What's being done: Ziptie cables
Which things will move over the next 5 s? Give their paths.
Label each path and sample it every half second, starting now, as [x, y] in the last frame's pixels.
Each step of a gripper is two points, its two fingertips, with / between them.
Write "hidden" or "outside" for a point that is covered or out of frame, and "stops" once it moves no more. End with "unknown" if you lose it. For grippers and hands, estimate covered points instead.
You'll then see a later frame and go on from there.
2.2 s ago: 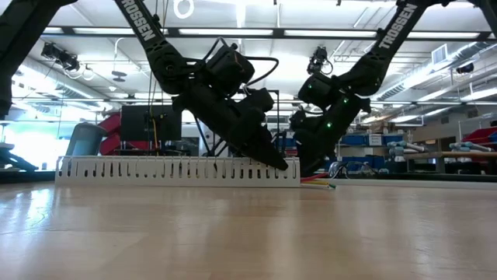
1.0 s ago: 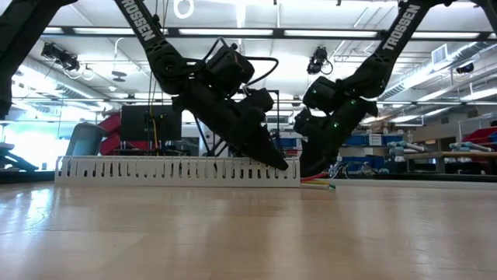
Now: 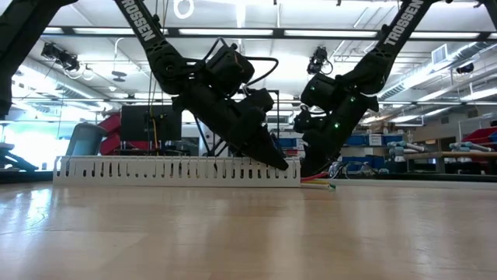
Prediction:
white slotted cable duct: [177, 172] [175, 172] [172, 172] [170, 172] [168, 172] stops
long white duct cover: [410, 184] [408, 182] [405, 180] [402, 177] [395, 173] [388, 170] stops
bundle of coloured wires: [196, 179] [194, 179] [191, 179] [189, 179] [187, 179] stops
robot's left gripper: [280, 173]/[284, 172] [280, 173]/[284, 173] [270, 182]/[273, 183] [265, 186]/[266, 187] [255, 183]/[254, 184] [258, 181]/[257, 182] [260, 179]/[259, 180] [261, 179]/[260, 180] [262, 178]/[262, 178] [262, 178]/[262, 178] [258, 183]/[257, 184]
robot's right gripper: [307, 192]/[310, 191] [305, 184]/[309, 185] [305, 179]/[308, 181] [299, 168]/[303, 173] [293, 151]/[294, 157] [293, 153]/[291, 157] [297, 156]/[294, 160] [296, 155]/[292, 159] [293, 153]/[290, 157] [287, 136]/[286, 142] [286, 119]/[285, 126]

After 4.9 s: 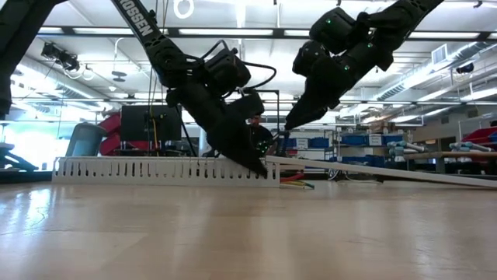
white slotted cable duct: [166, 172] [162, 172] [162, 172] [159, 172] [158, 172] [158, 172] [158, 172] [157, 172] [157, 172] stops
long white duct cover: [387, 171] [384, 171] [384, 171] [382, 171] [381, 171] [381, 171] [381, 171] [380, 171] [378, 171] [374, 167] [372, 166]
bundle of coloured wires: [186, 179] [182, 179] [181, 179] [179, 179] [177, 179] [177, 179] [177, 179] [177, 179] [176, 179] stops
robot's left gripper: [263, 177]/[263, 179] [260, 180]/[260, 181] [247, 158]/[247, 158] [247, 166]/[246, 167] stops
robot's right gripper: [286, 119]/[285, 126] [287, 119]/[286, 127] [291, 126]/[291, 132] [288, 123]/[288, 129] [288, 123]/[288, 129] [291, 127]/[292, 132] [284, 148]/[284, 148] [277, 147]/[277, 147] [264, 154]/[264, 154] [252, 155]/[252, 155] [254, 158]/[254, 158]

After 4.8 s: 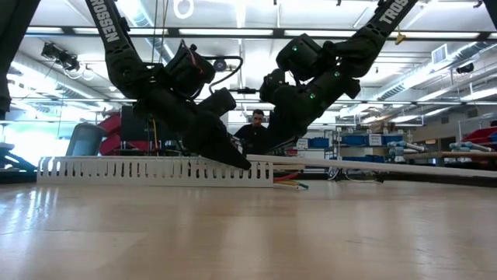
white slotted cable duct: [155, 172] [149, 172] [143, 172] [140, 172] [139, 172] [135, 172] [130, 172] stops
long white duct cover: [372, 166] [371, 168] [370, 170] [369, 170] [368, 170] [367, 170] [365, 170] [364, 170] [345, 164] [334, 160] [334, 160]
bundle of coloured wires: [175, 179] [169, 179] [162, 179] [159, 179] [158, 179] [155, 179] [149, 179] stops
robot's left gripper: [249, 169]/[249, 169] [246, 167]/[245, 167] [236, 164]/[235, 164] [231, 163]/[229, 162] [231, 152]/[228, 150] [221, 161]/[218, 160] [217, 168]/[213, 169] [215, 173]/[211, 175] [217, 171]/[214, 173] [218, 170]/[215, 172] [214, 172]/[211, 174]
robot's right gripper: [254, 156]/[254, 156] [256, 159]/[256, 159] [255, 158]/[255, 158] [251, 154]/[251, 154] [250, 153]/[250, 153] [250, 153]/[250, 153] [251, 153]/[251, 153] [245, 146]/[245, 146] [220, 159]/[220, 159] [215, 154]/[215, 154] [216, 155]/[216, 155]

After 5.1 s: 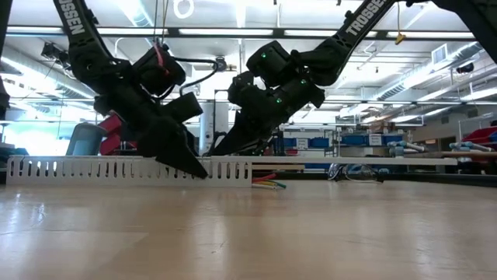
white slotted cable duct: [130, 172] [130, 172] [128, 172] [127, 172] [127, 172] [127, 172] [123, 172] [119, 172] stops
long white duct cover: [334, 160] [335, 160] [335, 161] [335, 161] [335, 161] [312, 160] stops
bundle of coloured wires: [149, 179] [149, 179] [148, 179] [147, 179] [147, 179] [146, 179] [142, 179] [138, 179] stops
robot's left gripper: [210, 174]/[207, 176] [200, 171]/[195, 172] [200, 170]/[196, 170] [199, 170]/[196, 171] [199, 170]/[196, 171] [200, 170]/[196, 171] [200, 170]/[196, 171] [189, 165]/[184, 164] [176, 165]/[170, 163] [167, 177]/[158, 177] [162, 182]/[154, 182]
robot's right gripper: [216, 155]/[216, 155] [216, 155]/[216, 155] [212, 149]/[212, 149] [226, 146]/[226, 146] [256, 149]/[256, 149] [227, 153]/[227, 153] stops

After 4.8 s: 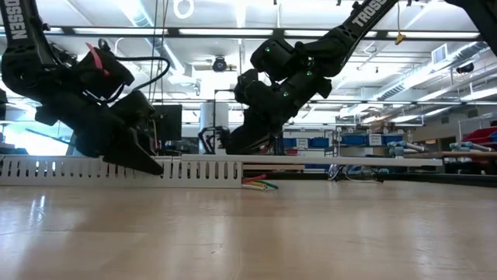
white slotted cable duct: [116, 172] [117, 172] [136, 172] [181, 172] [204, 172] [202, 172] [201, 172] stops
long white duct cover: [311, 160] [312, 160] [328, 160] [369, 158] [383, 160] [367, 159] stops
bundle of coloured wires: [135, 179] [137, 179] [155, 179] [201, 179] [224, 180] [223, 180] [221, 180] stops
robot's left gripper: [162, 183]/[153, 183] [166, 178]/[158, 178] [183, 172]/[178, 172] [232, 172]/[228, 173] [247, 172]/[244, 171] [246, 173]/[244, 172] [245, 174]/[242, 174] [215, 177]/[209, 177] [221, 166]/[216, 165] [223, 168]/[219, 167] [227, 172]/[224, 171]
robot's right gripper: [228, 153]/[228, 153] [225, 133]/[225, 133] [280, 128]/[280, 128] [316, 135]/[316, 135] [301, 158]/[301, 158] [275, 161]/[275, 161] stops

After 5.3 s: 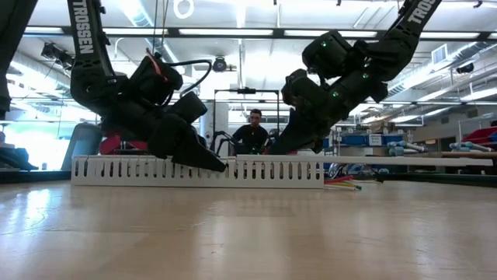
white slotted cable duct: [197, 172] [197, 172] [196, 172] [195, 172] [194, 172] [193, 172] [193, 172] [193, 172] [192, 172] [190, 172] [187, 172]
long white duct cover: [364, 159] [364, 159] [356, 159] [348, 159] [341, 159] [339, 159] [339, 159] [339, 159] [327, 159] [317, 159] [315, 159]
bundle of coloured wires: [217, 180] [217, 180] [216, 180] [215, 180] [214, 180] [213, 180] [213, 180] [213, 180] [212, 180] [210, 180] [207, 180]
robot's left gripper: [227, 172]/[224, 171] [226, 173]/[223, 173] [226, 174]/[223, 173] [227, 173]/[223, 172] [207, 171]/[201, 170] [206, 169]/[201, 168] [206, 169]/[202, 168] [205, 170]/[202, 169] [205, 170]/[201, 169] stops
robot's right gripper: [270, 152]/[270, 152] [321, 143]/[321, 143] [295, 166]/[295, 166] [287, 161]/[287, 161] [287, 161]/[287, 161] [286, 161]/[286, 161] [285, 160]/[285, 160] [303, 128]/[303, 128] [302, 158]/[302, 158] [289, 157]/[289, 157] [289, 158]/[289, 158]

